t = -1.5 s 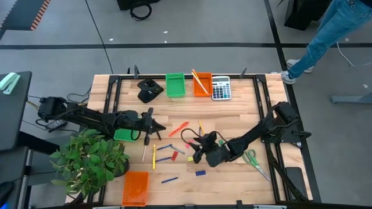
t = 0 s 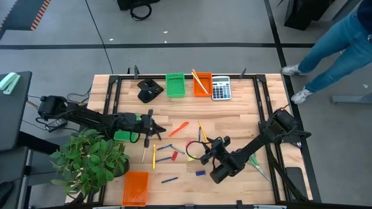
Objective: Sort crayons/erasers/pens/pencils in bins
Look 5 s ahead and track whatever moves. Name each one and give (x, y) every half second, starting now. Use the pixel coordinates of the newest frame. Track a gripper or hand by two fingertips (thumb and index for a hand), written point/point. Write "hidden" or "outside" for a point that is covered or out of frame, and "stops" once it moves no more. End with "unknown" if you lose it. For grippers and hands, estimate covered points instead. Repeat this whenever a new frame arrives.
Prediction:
yellow pencil: (203, 133) (203, 133) (203, 133) (203, 133) (203, 134) (204, 133) (207, 131) (212, 123) (211, 107) (210, 93) (213, 85)
blue crayon: (199, 134) (199, 134) (199, 134) (199, 134) (200, 135) (198, 136) (196, 137) (199, 134) (202, 131) (205, 128) (208, 125)
robot's left gripper: (166, 130)/(166, 130) (166, 129)/(166, 130) (166, 128)/(166, 129) (166, 127)/(166, 128) (167, 124)/(167, 125) (167, 122)/(167, 122) (166, 116)/(166, 117) stops
robot's right gripper: (202, 141)/(207, 138) (206, 142)/(211, 139) (207, 144)/(211, 141) (206, 145)/(210, 141) (207, 145)/(210, 142) (209, 145)/(210, 144) (213, 140)/(214, 139) (214, 129)/(215, 127) (215, 110)/(216, 109) (215, 89)/(215, 88) (219, 84)/(219, 83)

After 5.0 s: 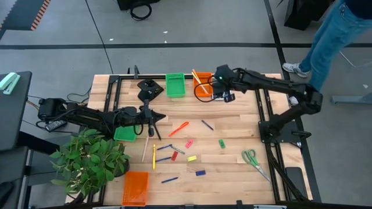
yellow pencil: (213, 85) (212, 85) (212, 86) (212, 86) (215, 85) (220, 92) (220, 100) (219, 98) stops
blue crayon: (208, 125) (210, 122) (212, 120) (214, 117) (216, 116) (217, 114) (219, 112) stops
human hand: outside outside outside (243, 199)/(252, 197) (240, 192)/(248, 191) (247, 197)/(256, 200) outside outside outside outside outside
robot's left gripper: (166, 115)/(166, 116) (166, 110)/(166, 111) (164, 101)/(164, 102) (163, 97)/(163, 97) (163, 97)/(163, 98) (161, 93)/(162, 94) (162, 94)/(162, 94) (164, 99)/(164, 99) (165, 102)/(165, 103) stops
robot's right gripper: (219, 84)/(219, 83) (217, 85)/(216, 83) (216, 86)/(215, 84) (215, 86)/(214, 84) (211, 81)/(209, 77) (217, 87)/(218, 83) (221, 102)/(225, 100) (224, 104)/(228, 103) stops

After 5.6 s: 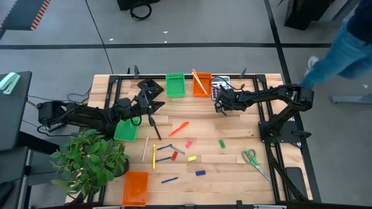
yellow pencil: (221, 97) (221, 94) (213, 81) (203, 73) (203, 73) (203, 75) (203, 78) (202, 79) stops
robot's right gripper: (226, 104)/(228, 104) (227, 104)/(227, 104) (212, 88)/(212, 88) (200, 81)/(202, 81) (200, 81)/(202, 81) (202, 80)/(203, 81) (202, 81)/(204, 82) (200, 84)/(203, 85) (195, 88)/(199, 87) (204, 105)/(207, 103) (213, 131)/(215, 128)

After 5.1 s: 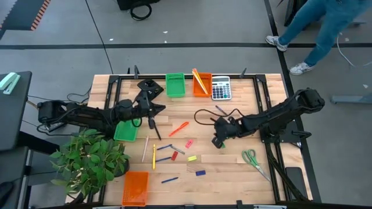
orange pen: (178, 129) (178, 129) (178, 129) (178, 129) (178, 129) (178, 129) (178, 128) (177, 112) (171, 85) (177, 81) (176, 83)
robot's left gripper: (166, 106)/(166, 107) (172, 112)/(172, 115) (175, 121)/(176, 124) (179, 123)/(180, 128) (182, 121)/(185, 126) (182, 123)/(183, 128) (182, 123)/(183, 125) (184, 113)/(185, 114) (174, 80)/(176, 82) (179, 76)/(180, 77) (177, 78)/(179, 79)
robot's right gripper: (214, 134)/(216, 132) (216, 135)/(218, 132) (212, 137)/(214, 134) (211, 128)/(214, 125) (212, 127)/(214, 124) (213, 126)/(215, 123) (213, 126)/(215, 123) (213, 126)/(215, 123) (213, 126)/(215, 123) (213, 120)/(216, 117) (213, 120)/(216, 117)

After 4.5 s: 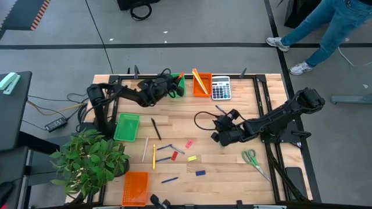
robot's left gripper: (179, 76)/(180, 77) (177, 78)/(179, 79) (176, 79)/(180, 81) (179, 79)/(183, 82) (186, 100)/(189, 105) (179, 109)/(180, 114) (177, 115)/(178, 120) (176, 109)/(178, 113) (172, 95)/(174, 98) stops
robot's right gripper: (213, 120)/(216, 117) (213, 120)/(216, 117) (213, 121)/(215, 118) (213, 122)/(215, 119) (212, 126)/(215, 123) (215, 136)/(217, 134) (227, 128)/(230, 126) (225, 121)/(228, 119) (225, 114)/(227, 112) (221, 109)/(223, 107) (222, 113)/(225, 111)

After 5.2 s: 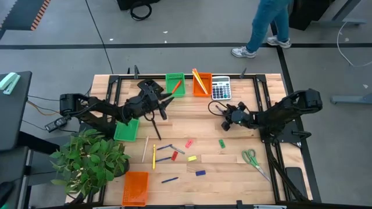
blue crayon: (221, 110) (215, 111) (194, 103) (187, 103) (184, 101) (184, 101) (184, 101) (184, 100) (184, 101) (183, 103) hidden
robot's left gripper: (172, 94)/(174, 97) (172, 94)/(174, 97) (174, 98)/(175, 102) (176, 97)/(177, 104) (180, 94)/(181, 104) (183, 95)/(184, 103) (184, 97)/(184, 101) (184, 98)/(184, 101) (184, 99)/(184, 100) (184, 101)/(185, 102) (159, 110)/(160, 111)
robot's right gripper: (223, 114)/(224, 112) (217, 113)/(217, 112) (197, 106)/(197, 105) (191, 106)/(191, 105) (188, 104)/(188, 102) (188, 103)/(188, 102) (188, 103)/(188, 101) (188, 102)/(188, 101) (188, 103)/(189, 99) (193, 107)/(194, 102) (200, 108)/(202, 104)

